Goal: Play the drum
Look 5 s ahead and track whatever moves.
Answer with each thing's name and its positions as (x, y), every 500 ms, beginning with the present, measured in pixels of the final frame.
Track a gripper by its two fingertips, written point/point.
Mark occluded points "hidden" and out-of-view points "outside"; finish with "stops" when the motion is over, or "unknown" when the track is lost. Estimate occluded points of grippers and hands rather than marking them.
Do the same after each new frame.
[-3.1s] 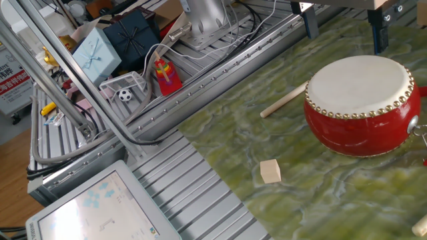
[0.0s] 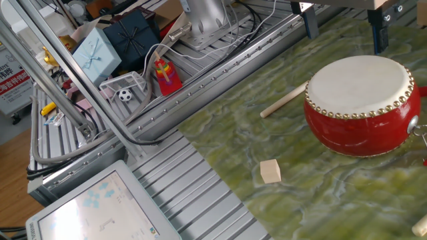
gripper: (380, 47)/(315, 34) (380, 47)/(315, 34) (380, 47)/(315, 34) (342, 44)/(338, 43) (328, 56)/(324, 54) (326, 56)/(323, 55) (328, 55)/(324, 54) (328, 55)/(324, 54) (331, 57)/(327, 56) stops

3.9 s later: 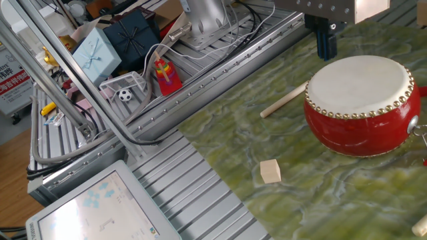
gripper: (330, 56)/(326, 55) (332, 58)/(328, 57) (332, 59)/(329, 58) (334, 60)/(330, 58) (334, 60)/(330, 59) (333, 59)/(329, 58) (327, 57)/(324, 56) (336, 57)/(332, 56) (326, 54)/(322, 53) (302, 40)/(299, 40) (307, 34)/(304, 34)

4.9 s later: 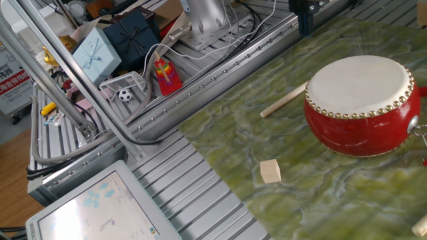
gripper: (307, 34)/(304, 34) (310, 33)/(308, 32) (302, 26)/(299, 25) (280, 16)/(277, 15) (283, 35)/(281, 34) (294, 47)/(292, 46) (297, 49)/(295, 48) (295, 51)/(293, 51) (296, 62)/(294, 61) stops

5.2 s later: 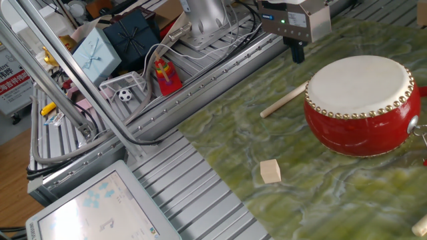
gripper: (298, 62)/(296, 61) (298, 78)/(296, 78) (296, 81)/(294, 80) (296, 80)/(294, 79) (298, 80)/(296, 79) (297, 87)/(295, 86) (299, 83)/(293, 81) (304, 87)/(291, 82) (306, 89)/(293, 84) (305, 88)/(299, 85) (305, 87)/(299, 84)

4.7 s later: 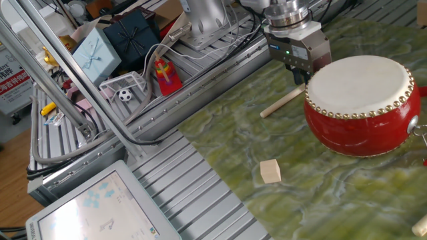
wooden drumstick: (298, 91) (298, 91) (298, 91) (298, 91) (298, 91) (298, 91) (299, 84) (301, 69) (305, 58) (314, 56) (323, 54)
gripper: (305, 88)/(299, 85) (306, 87)/(299, 84) (306, 88)/(300, 86) (306, 91)/(300, 88) (304, 90)/(302, 89) (305, 89)/(303, 88) (305, 83)/(303, 82) (306, 68)/(304, 67) (313, 55)/(310, 55) (322, 51)/(319, 50) (332, 51)/(330, 50)

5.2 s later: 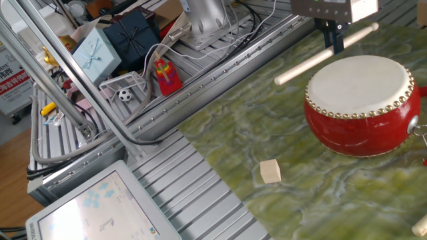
wooden drumstick: (327, 53) (327, 51) (330, 50) (333, 50) (335, 51) (337, 51) (337, 50) (337, 48) (335, 48) (332, 51) (331, 57)
gripper: (335, 52)/(332, 51) (335, 50)/(332, 49) (338, 48)/(335, 47) (337, 53)/(334, 52) (340, 53)/(337, 52) (346, 49)/(343, 48) (345, 49)/(342, 48) (346, 46)/(343, 45) (344, 45)/(341, 44) (336, 48)/(333, 47) (333, 57)/(330, 56)

